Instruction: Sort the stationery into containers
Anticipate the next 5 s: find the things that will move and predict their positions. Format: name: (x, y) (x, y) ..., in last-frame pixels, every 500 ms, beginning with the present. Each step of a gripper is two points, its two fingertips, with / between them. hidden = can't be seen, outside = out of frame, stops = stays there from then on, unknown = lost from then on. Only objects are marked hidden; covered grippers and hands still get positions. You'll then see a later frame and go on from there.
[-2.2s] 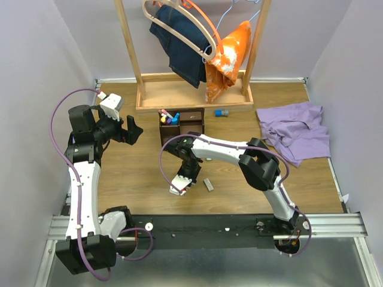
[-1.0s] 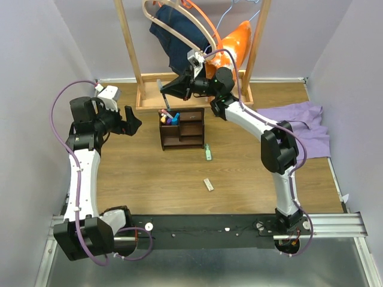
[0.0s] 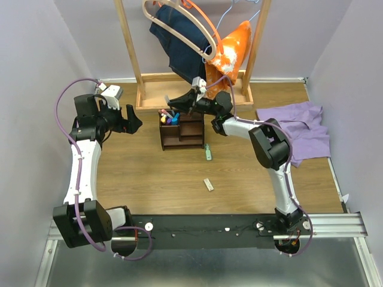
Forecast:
blue-grey pen: (171, 107) (170, 111) (169, 115) stops
green highlighter: (208, 152) (208, 152) (208, 152) (208, 152) (208, 152) hidden hidden hidden (194, 152) (192, 145) (193, 142)
robot's left gripper: (124, 118)/(141, 122) (125, 121)/(142, 125) (122, 116)/(140, 120) (121, 118)/(139, 122) (121, 125)/(139, 128) (119, 124)/(138, 128) (119, 124)/(138, 128) (120, 123)/(139, 128) (121, 124)/(140, 128) (122, 126)/(140, 130) (122, 127)/(141, 131)
robot's right gripper: (168, 103)/(168, 103) (172, 116)/(173, 111) (183, 96)/(188, 88) (209, 153)/(220, 149) (202, 155)/(213, 153) (204, 155)/(214, 154) (207, 154)/(213, 153) (209, 160)/(214, 159) (194, 160)/(198, 158) (192, 152)/(196, 151) (195, 143)/(199, 142)

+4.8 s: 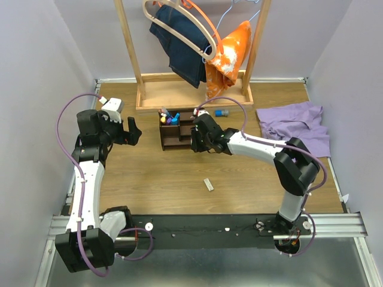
white eraser: (208, 185) (208, 185) (208, 185) hidden hidden hidden hidden (196, 175) (194, 158) (189, 145) hidden
robot's right gripper: (193, 147)/(197, 146) (194, 139)/(199, 138) (194, 139)/(204, 138) (207, 173)/(224, 166) (204, 188)/(219, 179) (203, 188)/(212, 183) (205, 188)/(211, 184) (203, 181)/(204, 181) (197, 159)/(197, 159) (189, 146)/(189, 145) (190, 138)/(191, 138)

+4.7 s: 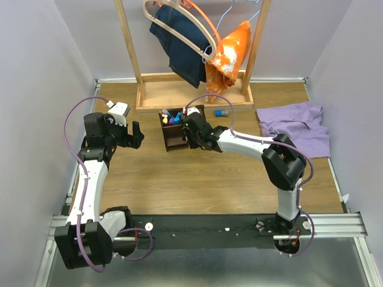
white eraser: (187, 140) hidden hidden (190, 138) hidden hidden hidden hidden hidden (193, 135) (193, 135)
robot's right gripper: (190, 142)/(190, 142) (190, 138)/(190, 138) (181, 141)/(198, 134) (186, 144)/(200, 138) (193, 146)/(193, 146) (191, 142)/(191, 142) (194, 140)/(194, 140) (203, 143)/(213, 130) (222, 131)/(226, 115) (217, 120)/(221, 106) (216, 118)/(219, 105)

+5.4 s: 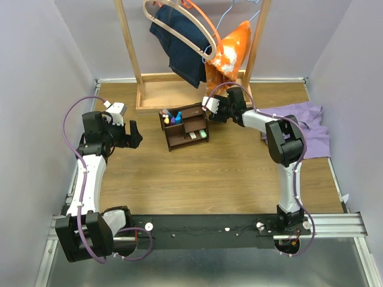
blue and grey glue stick: hidden hidden hidden hidden hidden (236, 118) (236, 119) (236, 119) (236, 119) (235, 120) (225, 114)
robot's right gripper: (216, 116)/(219, 103) (218, 115)/(221, 103) (220, 113)/(222, 105) (223, 118)/(228, 108) (224, 121)/(231, 111) (230, 109)/(240, 101) (231, 114)/(240, 108) (232, 116)/(241, 110) (233, 117)/(239, 113) (234, 118)/(238, 115) (220, 113)/(224, 109)

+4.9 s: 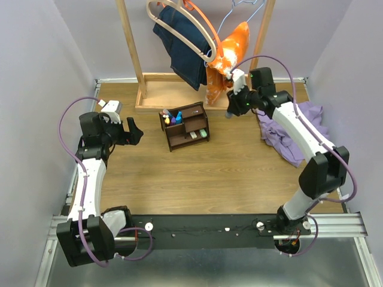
green highlighter: (203, 133) (203, 133) (203, 133) (203, 133) (203, 133) (203, 133) (203, 133) (203, 133) (202, 134) (198, 138) (197, 139)
white eraser: (193, 135) (193, 135) (193, 135) (193, 135) (193, 135) (193, 135) (193, 135) (193, 135) (192, 136) (188, 138) (186, 139)
blue and grey glue stick: (230, 113) (207, 117) (196, 121) (194, 124) (194, 122) (194, 121) (194, 121) (194, 121) (193, 122) (190, 125) (189, 126)
robot's left gripper: (124, 130)/(142, 132) (123, 128)/(141, 131) (123, 128)/(141, 131) (124, 130)/(142, 132) (123, 131)/(141, 133) (132, 134)/(144, 135) (146, 130)/(146, 130) (154, 119)/(154, 119) (159, 114)/(159, 114) (158, 112)/(158, 112) (145, 109)/(145, 109)
robot's right gripper: (227, 110)/(232, 106) (205, 114)/(208, 109) (191, 122)/(194, 117) (190, 122)/(195, 114) (189, 121)/(197, 109) (219, 118)/(219, 118) (218, 122)/(218, 122) (213, 120)/(213, 120) (209, 122)/(209, 122) (206, 129)/(206, 129) (205, 134)/(205, 134)

